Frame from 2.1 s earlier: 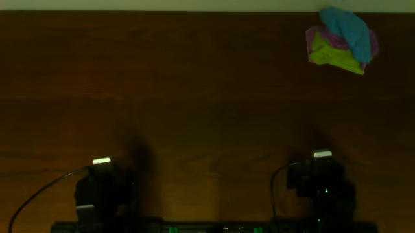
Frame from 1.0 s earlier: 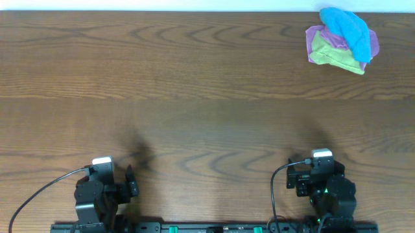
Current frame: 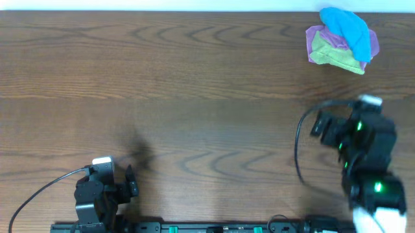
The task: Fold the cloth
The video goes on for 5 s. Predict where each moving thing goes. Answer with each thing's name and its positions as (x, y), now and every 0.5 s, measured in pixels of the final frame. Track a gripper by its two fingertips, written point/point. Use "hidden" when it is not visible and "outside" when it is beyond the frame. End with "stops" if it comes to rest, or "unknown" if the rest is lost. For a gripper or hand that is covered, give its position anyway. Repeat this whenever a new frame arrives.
blue cloth: (348, 31) (348, 31) (348, 31) (348, 31) (348, 31) (348, 31) (348, 31) (355, 23) (334, 22) (265, 48) (240, 72)
robot's right gripper: (321, 110)/(358, 119) (348, 69)/(381, 86) (356, 49)/(387, 65) (355, 31)/(384, 46) (344, 29)/(368, 43) (338, 35)/(358, 48) (343, 40)/(348, 43) (358, 28)/(358, 28) (335, 22)/(335, 22) (271, 29)/(271, 29) (251, 77)/(251, 77)

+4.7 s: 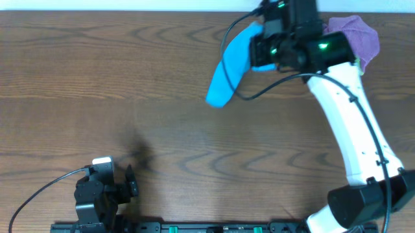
blue cloth: (241, 61) (240, 79) (229, 91) (218, 76) (211, 75) (211, 75) (211, 75) (211, 75) (211, 75) (211, 75) (217, 81)
robot's right gripper: (249, 50)/(249, 50) (253, 79)/(253, 79) (242, 73)/(242, 73) (221, 53)/(221, 53) (191, 51)/(216, 39) (234, 57)/(265, 59) (244, 67)/(265, 79) (241, 67)/(257, 80) (241, 66)/(255, 78) (234, 65)/(245, 77) (240, 77)/(240, 77)

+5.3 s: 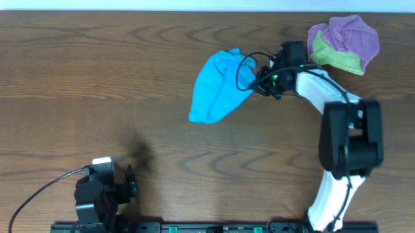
blue cloth: (220, 85) (241, 113) (244, 114) (244, 114) (244, 114) (244, 113) (245, 113) (245, 113) (245, 113) (241, 108) (231, 88)
robot's left gripper: (97, 172)/(130, 168) (97, 172)/(130, 168) (97, 172)/(130, 168) (97, 172)/(130, 168) (98, 169)/(131, 165) (106, 155)/(137, 151) (112, 144)/(142, 135) (136, 124)/(167, 124) (140, 125)/(171, 125) stops
robot's right gripper: (252, 87)/(252, 87) (270, 108)/(274, 110) (259, 112)/(289, 117) (224, 129)/(247, 120) (224, 126)/(247, 116) (232, 103)/(254, 91) (247, 94)/(268, 84) (243, 93)/(262, 83) (241, 94)/(254, 88) (239, 78)/(239, 78) (218, 53)/(236, 43)

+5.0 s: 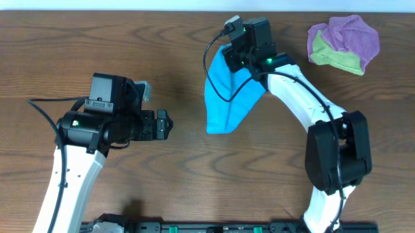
robot's left gripper: (141, 124)/(171, 125) (141, 124)/(172, 123) (166, 126)/(192, 114) (188, 137)/(204, 118) (195, 141)/(208, 121) (199, 136)/(211, 117) (205, 136)/(216, 118) (205, 132)/(211, 121) (208, 130)/(213, 122) (208, 125)/(208, 125) (194, 118)/(194, 118)
robot's right gripper: (221, 52)/(235, 44) (210, 60)/(236, 47) (245, 69)/(274, 69) (247, 72)/(274, 72) (247, 71)/(274, 72) (247, 71)/(274, 72) (247, 71)/(273, 72) (247, 71)/(273, 72) (247, 72)/(273, 72) (249, 74)/(275, 73) (249, 99)/(272, 97)

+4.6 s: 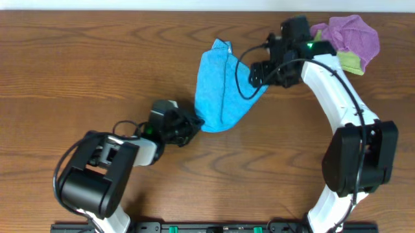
blue cloth: (226, 88) (223, 87) (221, 86) (222, 87) (226, 89) (229, 91) (232, 95) (235, 105) (237, 111) stops
robot's left gripper: (202, 122)/(203, 121) (194, 118)/(194, 118) (193, 118)/(193, 118) (191, 118)/(191, 117) (182, 114)/(182, 113) (179, 106)/(180, 106) (183, 107)/(183, 106) (178, 123)/(178, 123) (173, 127)/(174, 123) (173, 98)/(178, 90) (173, 73)/(179, 63)
robot's right gripper: (250, 83)/(274, 81) (249, 98)/(272, 96) (247, 94)/(268, 94) (247, 91)/(264, 91) (255, 98)/(255, 98) (266, 102)/(266, 102) (271, 119)/(271, 119) (273, 124)/(276, 125) (263, 123)/(293, 126) (251, 109)/(279, 108) (244, 104)/(272, 102)

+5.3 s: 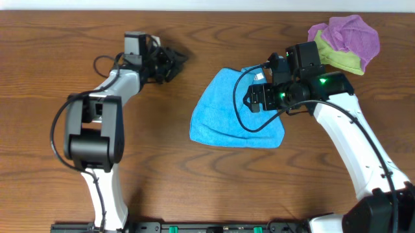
blue cloth: (237, 111) (237, 111) (237, 111) (237, 111) (237, 110) (235, 108) (230, 105) (226, 102) (223, 100) (221, 99) (218, 96)
robot's left gripper: (183, 66)/(189, 56) (197, 74)/(204, 65) (207, 78)/(214, 70) (209, 83)/(216, 75) (217, 90)/(223, 86) (209, 82)/(210, 82) (202, 79)/(203, 79) (197, 77)/(198, 77) (194, 76)/(195, 75) (194, 75)/(195, 74) (186, 52)/(186, 52)
robot's right gripper: (244, 100)/(272, 98) (242, 101)/(270, 98) (242, 100)/(269, 98) (241, 100)/(268, 98) (241, 100)/(268, 97) (242, 103)/(268, 101) (246, 121)/(264, 119) (257, 138)/(258, 138) stops

